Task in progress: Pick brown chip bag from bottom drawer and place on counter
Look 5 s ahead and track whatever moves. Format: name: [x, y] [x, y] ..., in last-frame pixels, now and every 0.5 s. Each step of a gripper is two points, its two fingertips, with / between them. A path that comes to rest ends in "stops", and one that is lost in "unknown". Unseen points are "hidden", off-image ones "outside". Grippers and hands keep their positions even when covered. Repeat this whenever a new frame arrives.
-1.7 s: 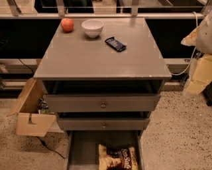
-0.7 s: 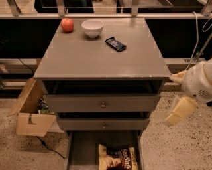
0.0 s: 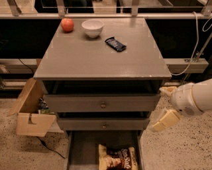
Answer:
robot gripper: [160, 89]/[151, 129] [158, 94]/[151, 135] [157, 110]/[150, 150] [155, 127]/[147, 164] [150, 133]/[143, 167] [146, 137]/[140, 169] [143, 138]/[137, 169] [137, 139]/[132, 168] [132, 140]/[128, 169] [128, 142]/[124, 169] [126, 144]/[121, 169]

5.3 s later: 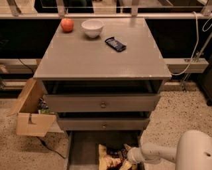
brown chip bag: [118, 159] [118, 159] [117, 159] [125, 153] [132, 146] [136, 143] [135, 146] [139, 138] [144, 127] [148, 119] [154, 111]
robot gripper: [124, 145]/[120, 169] [123, 147]/[119, 167] [122, 150]/[119, 164] [130, 146]/[128, 158] [139, 142]/[138, 152] [144, 139]/[144, 148] [143, 141]/[143, 151] [148, 134]/[148, 144] [155, 123]/[155, 134] [160, 115]/[161, 126] [166, 105]/[167, 118]

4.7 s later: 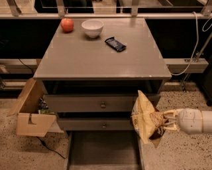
brown chip bag: [148, 119] [156, 106] [166, 87] [168, 69] [155, 57] [140, 45] [133, 41] [127, 39] [117, 40] [108, 43] [106, 44]
robot gripper: [160, 115]/[161, 126] [169, 101]/[170, 114] [181, 80]/[182, 96] [185, 60]/[185, 77] [171, 47]/[170, 62] [154, 38]/[153, 51] [146, 34]/[144, 47] [138, 31]/[136, 44] [126, 31]/[124, 43] [115, 32]/[114, 44] [113, 33]/[111, 45]

